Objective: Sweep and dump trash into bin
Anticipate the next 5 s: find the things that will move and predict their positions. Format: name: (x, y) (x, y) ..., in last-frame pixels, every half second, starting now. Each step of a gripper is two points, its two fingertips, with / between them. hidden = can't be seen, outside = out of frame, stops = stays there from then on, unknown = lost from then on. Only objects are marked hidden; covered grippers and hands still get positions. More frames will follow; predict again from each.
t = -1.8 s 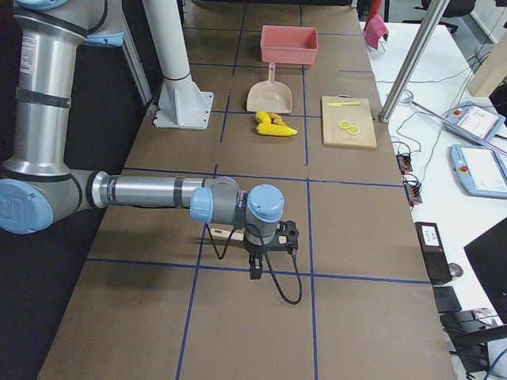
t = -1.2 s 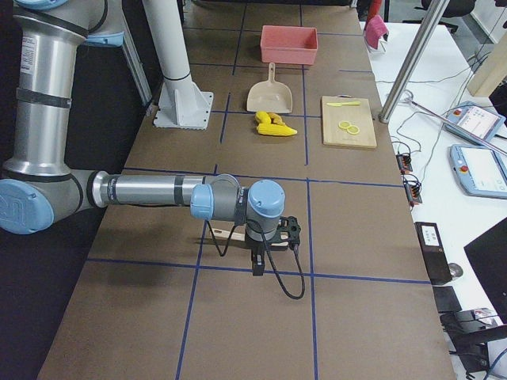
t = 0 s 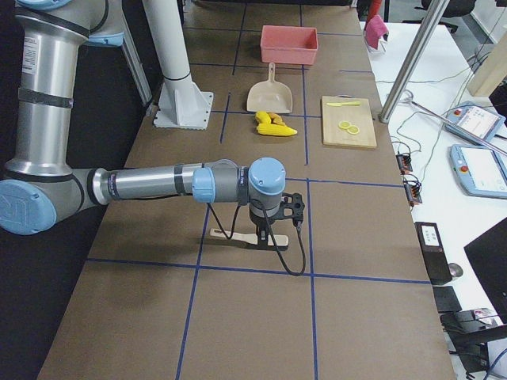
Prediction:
beige hand brush with black bristles: (254, 240) (254, 240) (254, 240) (254, 240) (254, 240) (255, 238) (260, 226) (271, 204) (276, 190) (277, 186) (277, 185)
robot's left gripper: outside outside outside outside outside outside outside outside (306, 15)/(294, 19) (305, 36)/(290, 37) (290, 55)/(274, 54)
robot's right gripper: (261, 218)/(262, 244) (262, 203)/(262, 228) (251, 211)/(249, 234) (246, 224)/(245, 247) (241, 229)/(240, 249) (240, 239)/(240, 245) (245, 230)/(245, 236) (256, 205)/(256, 211) (263, 187)/(263, 192) stops

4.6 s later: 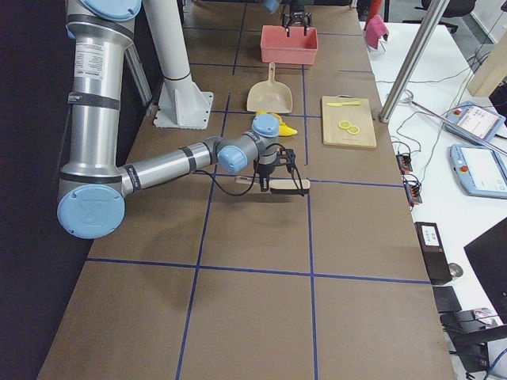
beige dustpan: (269, 93) (269, 93) (269, 93) (269, 93) (269, 93) (269, 93) (270, 93) (273, 90) (279, 86) (283, 82) (279, 85)
robot's left gripper: (303, 39)/(287, 40) (288, 58)/(272, 56) (280, 69)/(264, 68) (277, 74)/(261, 72) (275, 79)/(259, 78) (273, 83)/(258, 81) (272, 84)/(259, 83) (270, 85)/(263, 84) (277, 79)/(271, 78) (282, 73)/(276, 73) (277, 76)/(271, 75)

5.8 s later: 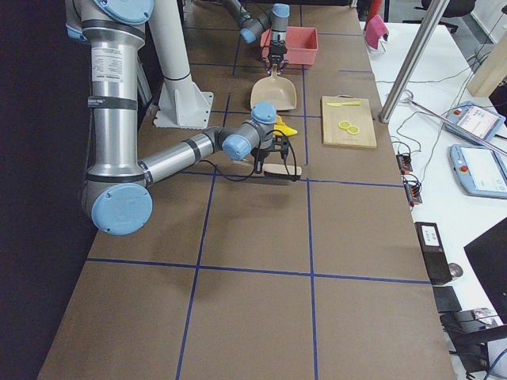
beige hand brush with black bristles: (273, 169) (263, 156) (257, 144) (256, 138) (256, 132) (256, 126) (257, 120) (257, 115) (257, 110) (257, 106) (256, 103)
yellow corn cob: (276, 130) (276, 130) (277, 130) (277, 129) (277, 129) (278, 124) (279, 119) (280, 115) (281, 110) (282, 106) (282, 103)
yellow oval toy vegetable: hidden hidden (263, 117) (263, 117) (263, 117) (262, 112) (260, 108) (259, 103) (259, 100) (258, 96) (258, 94)
tan ginger root: (276, 120) (276, 120) (276, 120) (276, 120) (277, 119) (281, 115) (285, 112) (288, 108) (287, 104) (285, 99) (284, 97)
robot's right gripper: (258, 168)/(258, 173) (249, 150)/(248, 155) (240, 139)/(240, 143) (240, 133)/(239, 137) (242, 128)/(241, 132) (244, 124)/(243, 128) (244, 119)/(244, 123) (245, 113)/(245, 117) (245, 108)/(245, 112) (245, 103)/(245, 107) (245, 104)/(245, 108)

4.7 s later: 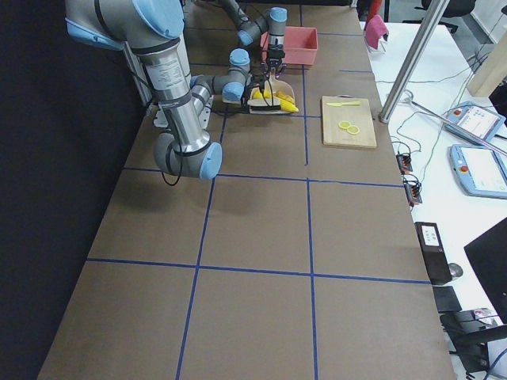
beige hand brush with black bristles: (257, 104) (256, 103) (256, 104) (257, 106) (259, 109) (262, 111) (267, 114) stops
beige dustpan: (273, 94) (273, 94) (273, 94) (273, 93) (273, 92) (276, 85) (282, 72) (288, 58) (297, 43) (302, 31) (307, 20)
yellow corn cob: (282, 104) (282, 103) (282, 103) (282, 102) (281, 101) (284, 93) (290, 81) (297, 66) (306, 48) (310, 35) (315, 22)
yellow oval toy vegetable: (258, 94) (258, 94) (258, 94) (258, 94) (258, 94) (261, 87) (267, 75) (274, 62) (282, 46) (288, 34) (293, 23)
tan ginger root: (284, 97) (284, 97) (284, 96) (284, 95) (284, 95) (286, 87) (289, 75) (294, 60) (301, 43) (305, 30) (309, 17)
robot's left gripper: (272, 84)/(267, 83) (272, 84)/(267, 83) (272, 84)/(267, 84) (272, 84)/(267, 83) (272, 83)/(267, 82) (273, 80)/(267, 79) (276, 70)/(270, 70) (285, 52)/(280, 51) (292, 35)/(287, 35) (298, 20)/(293, 19) (302, 8)/(297, 8)
robot's right gripper: (245, 103)/(245, 107) (244, 103)/(244, 107) (243, 104)/(243, 108) (241, 106)/(242, 109) (243, 109)/(243, 113) (254, 113)/(254, 116) (258, 116)/(258, 120) stops

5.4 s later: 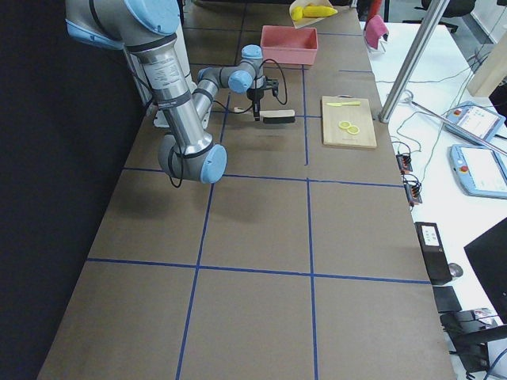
beige dustpan: (311, 10) (308, 13) (304, 16) (302, 18) (303, 15) (304, 12) (303, 9) (303, 9) (304, 9) (310, 8) (313, 10)
yellow oval toy vegetable: (297, 13) (294, 17) (292, 20) (290, 22) (291, 20) (292, 19) (289, 24) (288, 35) (288, 46) stops
tan ginger root: (313, 6) (311, 11) (310, 16) (309, 19) (310, 16) (309, 17) (303, 25) hidden hidden hidden hidden

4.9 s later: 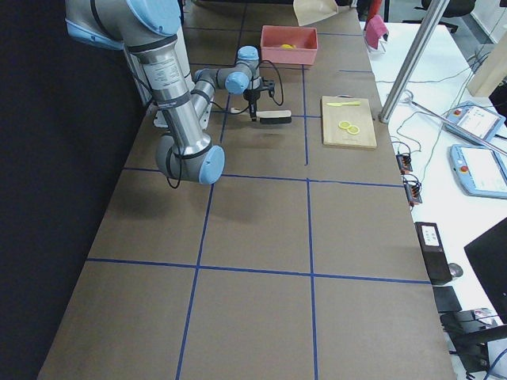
beige dustpan: (314, 7) (308, 17) (297, 35) (284, 58) (274, 75) (270, 85) (266, 95) stops
robot's left gripper: outside (302, 4)/(297, 5) (290, 29)/(284, 29) (279, 51)/(274, 50) (273, 68)/(268, 66) (268, 80)/(263, 79) (267, 84)/(262, 83) (271, 84)/(260, 82) (276, 78)/(260, 76) (292, 61)/(276, 62) (309, 38)/(295, 42)

